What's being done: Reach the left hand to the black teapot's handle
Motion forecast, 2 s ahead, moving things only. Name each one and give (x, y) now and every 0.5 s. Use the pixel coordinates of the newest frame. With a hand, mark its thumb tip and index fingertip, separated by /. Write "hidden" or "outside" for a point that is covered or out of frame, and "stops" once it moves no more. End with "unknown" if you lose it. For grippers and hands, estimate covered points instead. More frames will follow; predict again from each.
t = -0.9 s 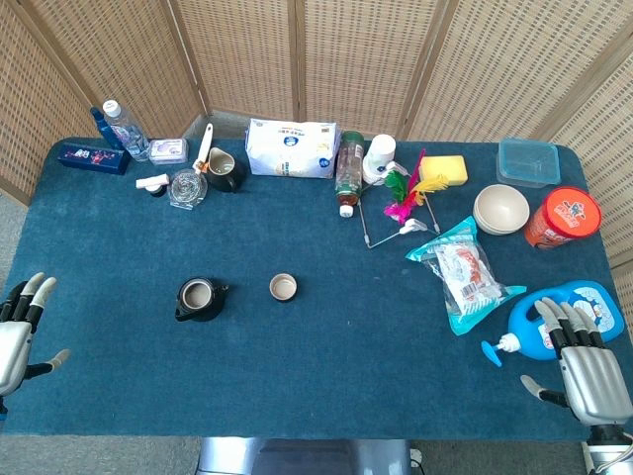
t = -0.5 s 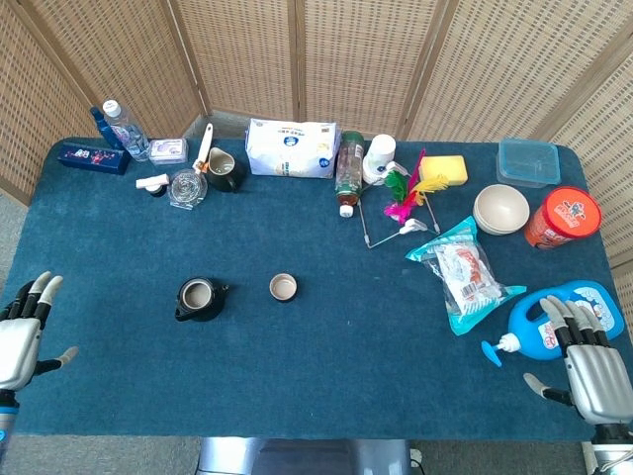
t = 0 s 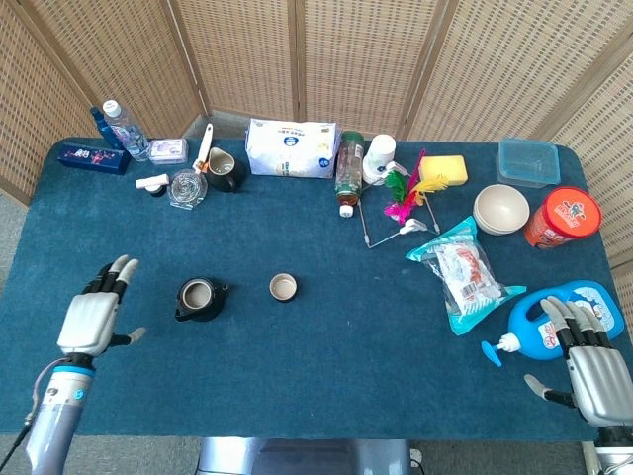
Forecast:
black teapot: (202, 299) (202, 299) (202, 299) (199, 304) (195, 311)
left robot hand: (143, 331)/(136, 261) (178, 328)/(177, 259) (184, 315)/(182, 278) (187, 304)/(186, 287) (185, 300)/(187, 284)

